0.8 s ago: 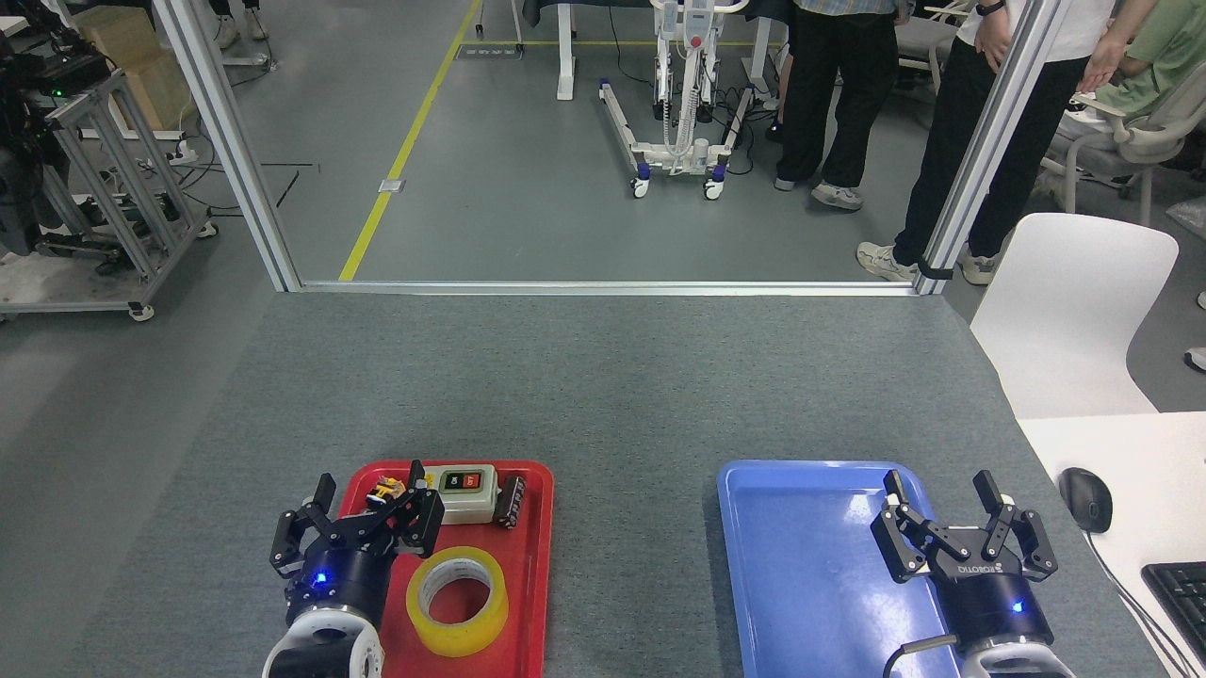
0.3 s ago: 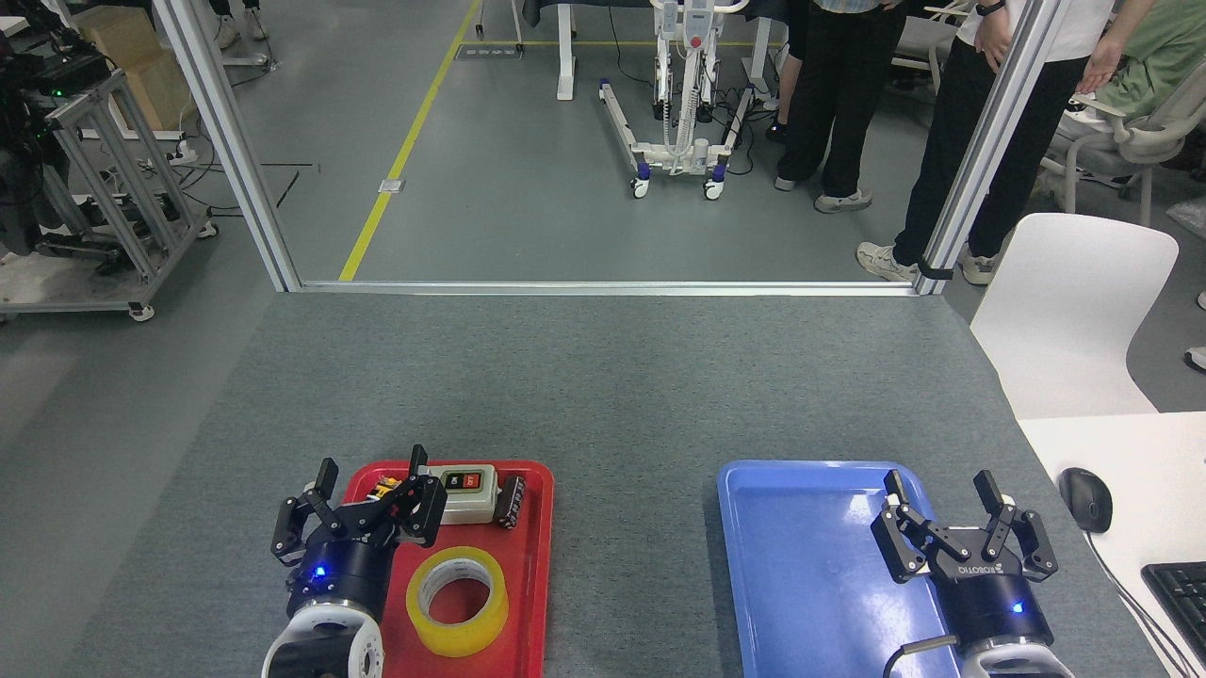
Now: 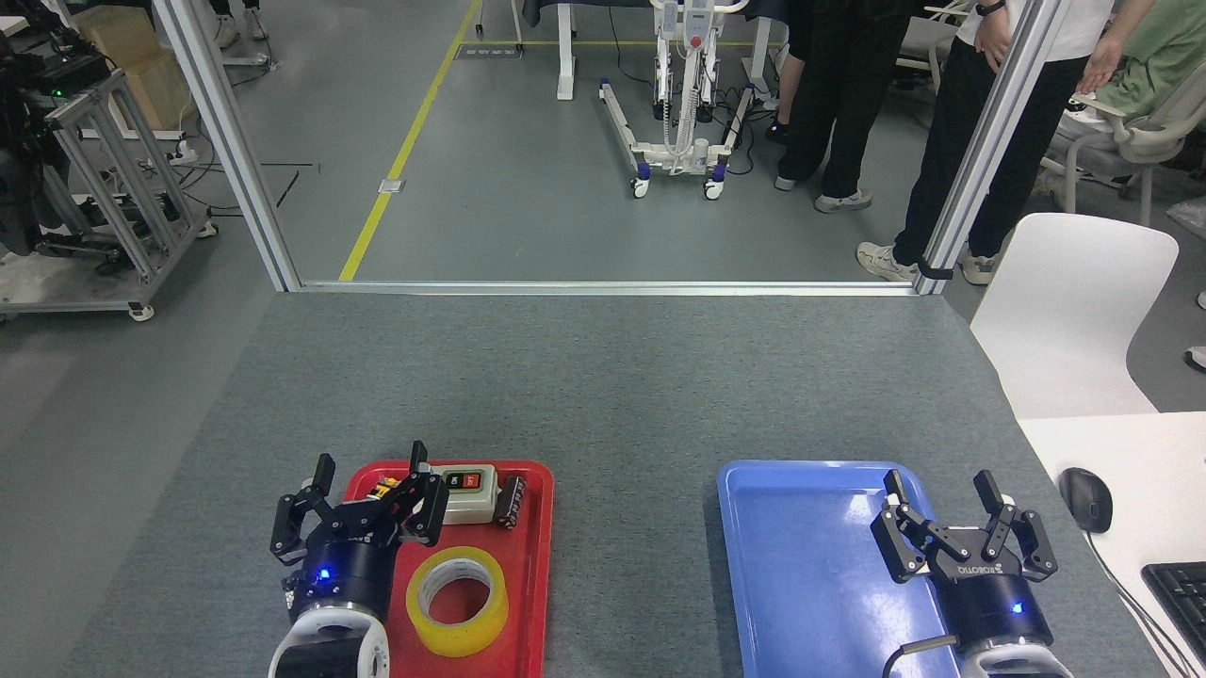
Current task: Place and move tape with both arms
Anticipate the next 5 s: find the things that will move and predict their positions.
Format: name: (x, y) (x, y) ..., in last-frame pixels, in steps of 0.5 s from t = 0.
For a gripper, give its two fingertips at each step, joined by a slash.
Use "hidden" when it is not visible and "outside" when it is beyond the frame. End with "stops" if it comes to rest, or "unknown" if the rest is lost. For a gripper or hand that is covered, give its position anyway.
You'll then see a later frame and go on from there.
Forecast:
yellow tape roll: (458, 601) (458, 601) (458, 601) (458, 601) (459, 586) (465, 557) (548, 552) (612, 559) (628, 571) (646, 580) (656, 586)
robot's left gripper: (326, 460)/(412, 446) (431, 536)/(513, 532) (463, 567)/(541, 567) (469, 575)/(537, 576) (498, 578)/(502, 578) (496, 543)/(496, 543) (634, 514)/(634, 514) (649, 566)/(649, 566) (637, 571)/(695, 611) (590, 479)/(666, 506) (389, 444)/(461, 428)
robot's right gripper: (976, 472)/(891, 474) (972, 474)/(887, 476) (965, 477)/(881, 478) (957, 479)/(874, 480) (957, 481)/(875, 478) (950, 480)/(868, 478) (958, 485)/(876, 483) (961, 492)/(879, 490) (954, 499)/(872, 497) (942, 500)/(861, 500) (835, 520)/(762, 535)

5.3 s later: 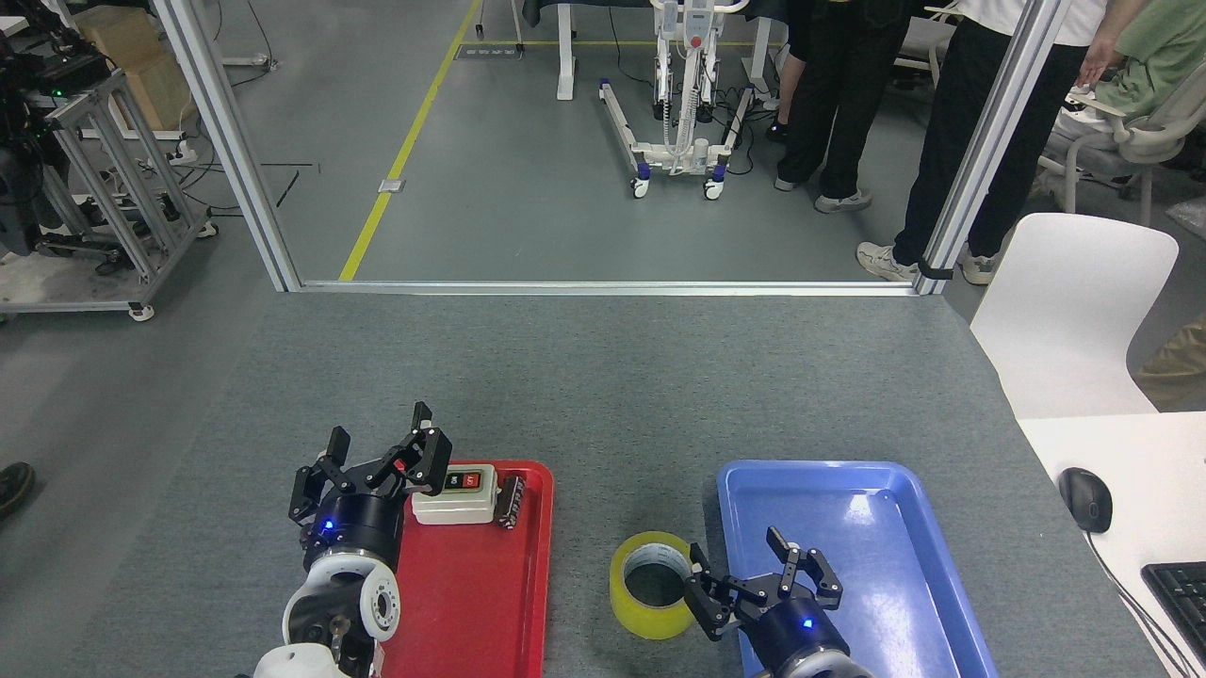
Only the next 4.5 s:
yellow tape roll: (656, 586) (656, 586) (656, 586) (652, 586) (658, 566) (730, 545) (832, 580) (855, 600) stops
robot's left gripper: (340, 434)/(414, 409) (356, 423)/(432, 399) (389, 444)/(464, 425) (419, 490)/(493, 482) (395, 497)/(468, 497) (372, 487)/(447, 483) (368, 482)/(444, 478) (368, 480)/(444, 476) (367, 477)/(443, 473) (352, 480)/(430, 468)
robot's right gripper: (765, 531)/(695, 548) (717, 535)/(649, 551) (700, 552)/(642, 566) (668, 556)/(667, 557) (668, 536)/(668, 536) (771, 517)/(771, 517) (876, 569)/(876, 569) (939, 591)/(863, 591) (961, 518)/(881, 517) (983, 492)/(897, 490)

